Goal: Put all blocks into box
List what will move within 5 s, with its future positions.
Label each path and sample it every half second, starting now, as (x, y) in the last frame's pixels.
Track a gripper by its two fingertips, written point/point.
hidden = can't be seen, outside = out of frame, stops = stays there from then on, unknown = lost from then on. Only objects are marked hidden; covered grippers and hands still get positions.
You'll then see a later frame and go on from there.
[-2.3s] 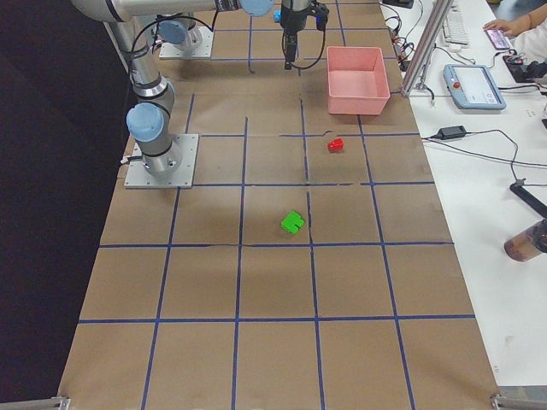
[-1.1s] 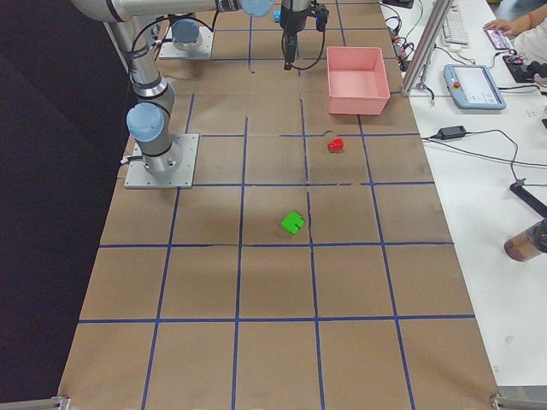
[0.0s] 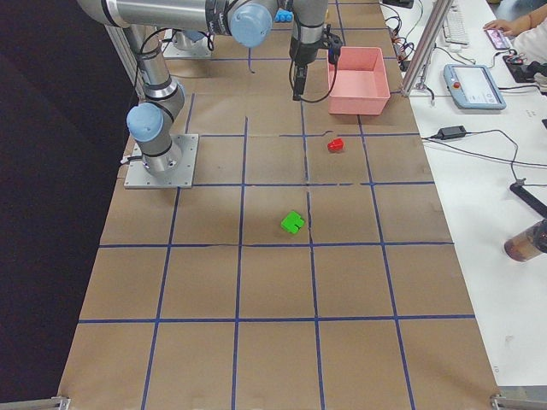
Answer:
green block: (292, 222) (292, 222) (292, 222) (292, 222) (292, 222) (292, 222) (292, 222) (295, 222) (302, 223) (317, 207) (336, 179)
blue block: (283, 16) (283, 16) (283, 16) (292, 12) (302, 8) (312, 4) (331, 20) (346, 44) (346, 72) hidden hidden
robot's left gripper: outside (289, 4)/(288, 11) (287, 15)/(286, 22) (287, 16)/(286, 21) (298, 7)/(297, 12) (325, 7)/(321, 12) (345, 23)/(340, 30) (355, 47)/(350, 55) (356, 54)/(350, 64) (355, 28)/(350, 38) (345, 6)/(341, 16)
robot's right gripper: (303, 101)/(298, 121) (315, 160)/(302, 182) (316, 192)/(297, 210) (309, 205)/(291, 221) (303, 209)/(286, 225) (302, 213)/(286, 229) (300, 216)/(284, 232) (299, 218)/(285, 232) (300, 220)/(288, 231) (321, 209)/(310, 222) (345, 153)/(339, 168)

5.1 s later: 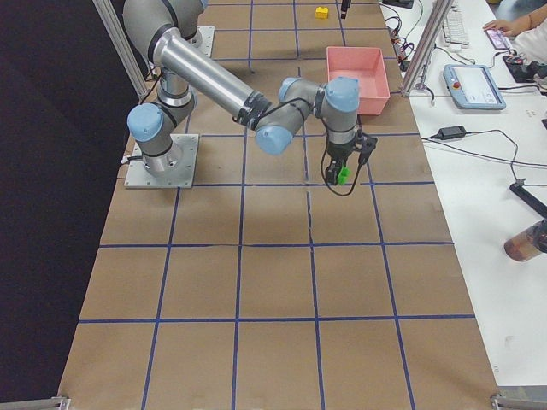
green block: (339, 174) (345, 91) (350, 85) (354, 85) (357, 92) (360, 98) hidden hidden hidden hidden hidden
robot's left gripper: (344, 4)/(340, 13) (335, 0)/(332, 9) (328, 8)/(325, 16) (325, 13)/(323, 19) (328, 7)/(326, 13) (340, 7)/(336, 14) (347, 26)/(346, 33) (349, 55)/(346, 63) (347, 46)/(342, 59) (331, 21)/(327, 33) outside/(311, 8)
robot's right gripper: (347, 142)/(342, 157) (347, 85)/(346, 99) (348, 68)/(349, 81) (353, 77)/(355, 90) (358, 72)/(361, 89) (358, 66)/(361, 84) (360, 76)/(361, 95) (355, 101)/(356, 120) (334, 117)/(336, 137) (328, 134)/(335, 152) (329, 136)/(338, 152)

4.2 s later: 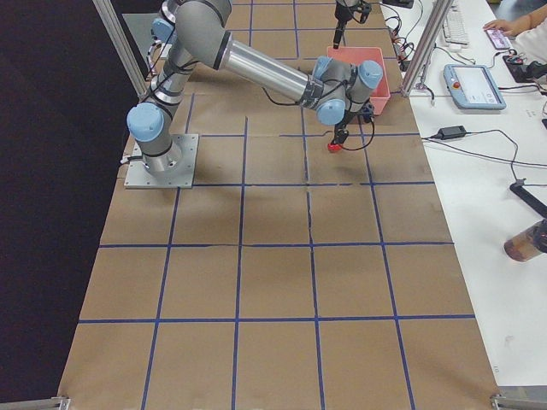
red block: (335, 145) (335, 145) (335, 145) (335, 145) (341, 140) (349, 133) (353, 108) (356, 75) hidden hidden hidden
robot's left gripper: (342, 38)/(337, 50) (323, 10)/(319, 22) outside outside stops
robot's right gripper: (329, 124)/(332, 143) (330, 136)/(338, 153) (329, 137)/(338, 153) (328, 141)/(334, 153) (329, 145)/(333, 151) (344, 133)/(347, 139) (358, 103)/(360, 109) (351, 75)/(351, 81) (344, 83)/(343, 88) (343, 78)/(343, 91) (343, 69)/(343, 83)

